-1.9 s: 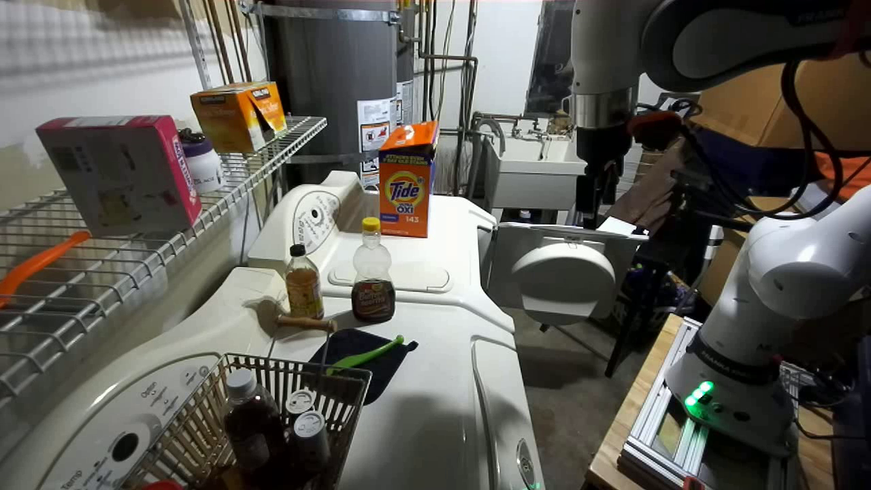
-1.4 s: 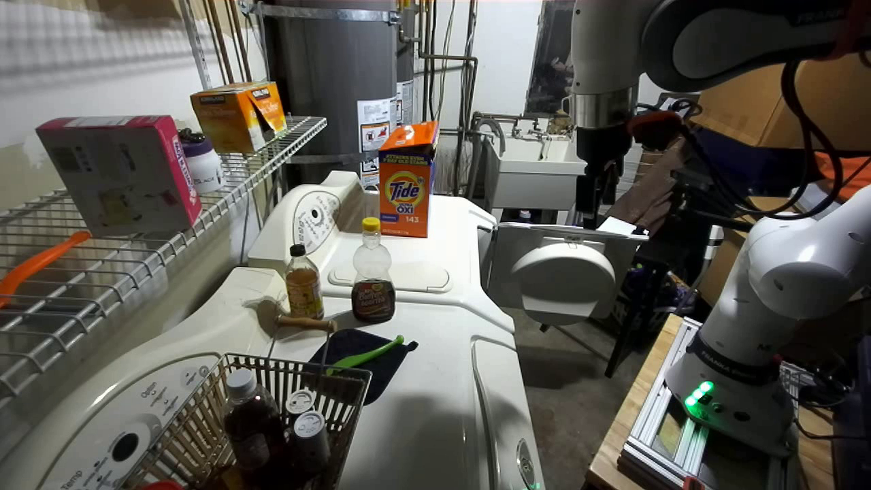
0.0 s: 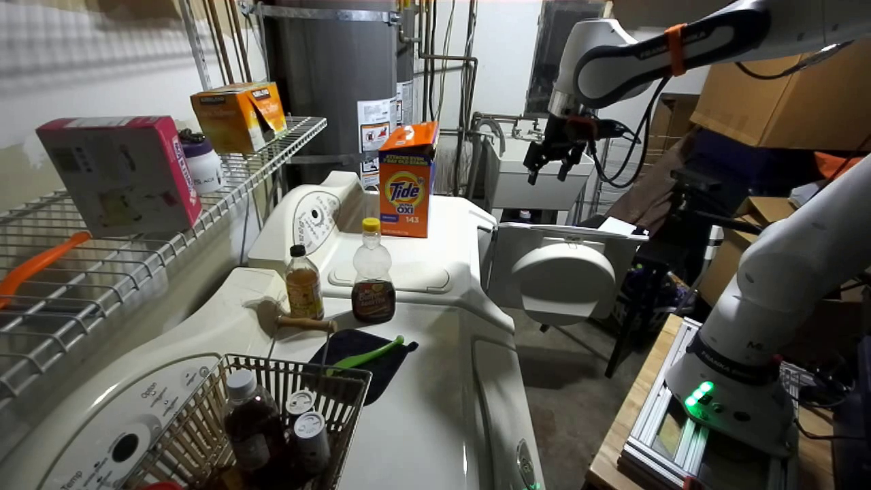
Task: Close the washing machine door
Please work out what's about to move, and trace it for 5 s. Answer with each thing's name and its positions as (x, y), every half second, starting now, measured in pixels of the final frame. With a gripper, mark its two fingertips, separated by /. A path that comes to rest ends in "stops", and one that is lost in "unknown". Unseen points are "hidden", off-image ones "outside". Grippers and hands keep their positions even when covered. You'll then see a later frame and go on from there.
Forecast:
white washing machine door: (559, 274) (559, 274) (559, 274) (559, 274) (559, 274) (559, 274) (559, 274) (559, 274) (561, 277) (561, 284) (555, 293)
gripper: (560, 179)/(532, 183) (567, 182)/(539, 182) (569, 186)/(542, 185) (568, 187)/(541, 187) (564, 194)/(539, 194) (560, 205)/(538, 204) (563, 214)/(542, 214) (560, 224)/(539, 223) (562, 228)/(539, 226) (558, 235)/(534, 232) (547, 241)/(524, 235)

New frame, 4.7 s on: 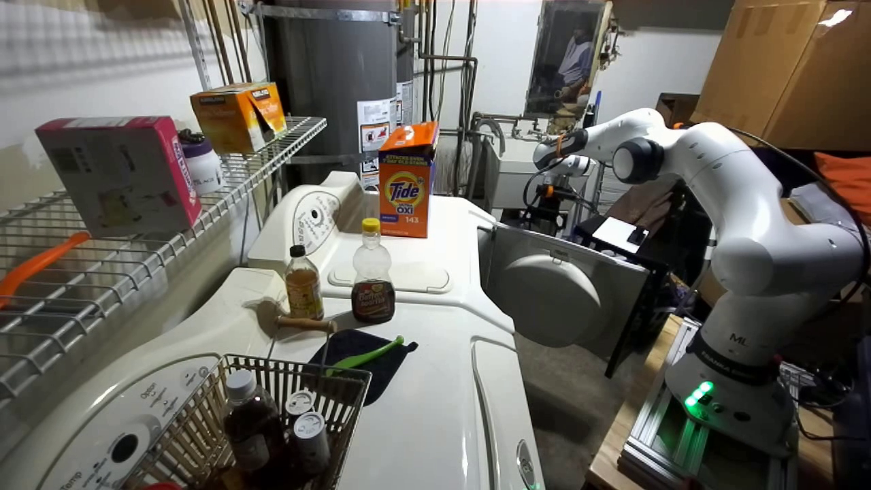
white washing machine door: (561, 289) (550, 297) (538, 302) (529, 302) (529, 302) (531, 302) (531, 302) (531, 302) (530, 302) (524, 301) (507, 292)
gripper: (554, 239)/(530, 234) (542, 236)/(519, 229) (548, 212)/(524, 206) (551, 212)/(527, 208) (556, 225)/(534, 225) (572, 238)/(556, 242) (575, 252)/(565, 260) (576, 253)/(565, 263) (577, 266)/(565, 276) (567, 271)/(553, 282) (547, 282)/(531, 290)

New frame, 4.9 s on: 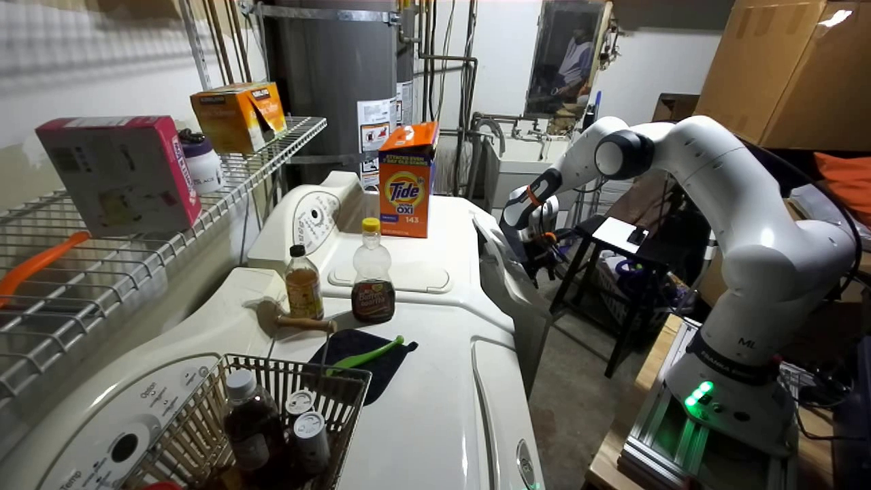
white washing machine door: (512, 298) (494, 276) stops
gripper: (553, 279)/(537, 288) (538, 291)/(520, 296) (536, 295)/(517, 298) (535, 297)/(515, 297) (535, 295)/(514, 294) (529, 290)/(511, 287) (529, 290)/(510, 287) (524, 294)/(505, 289) stops

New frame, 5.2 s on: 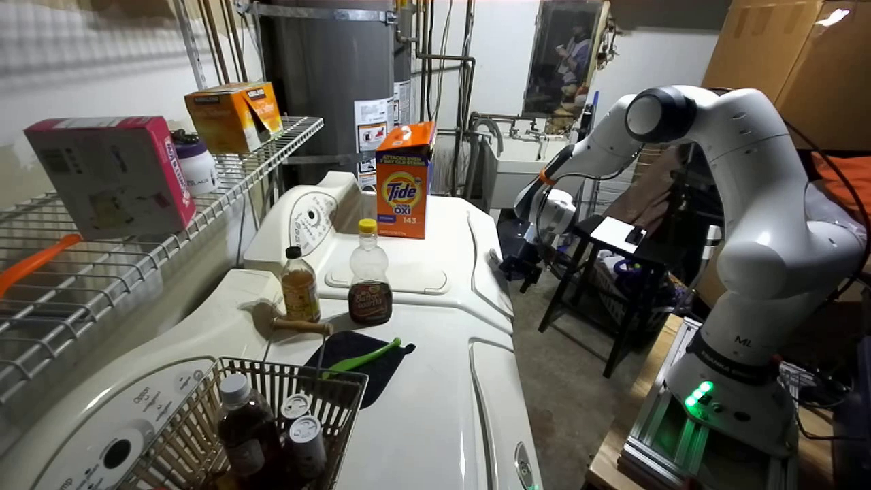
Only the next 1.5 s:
gripper: (522, 292)/(504, 287) (527, 260)/(512, 257) (534, 238)/(524, 242) (535, 238)/(525, 242)

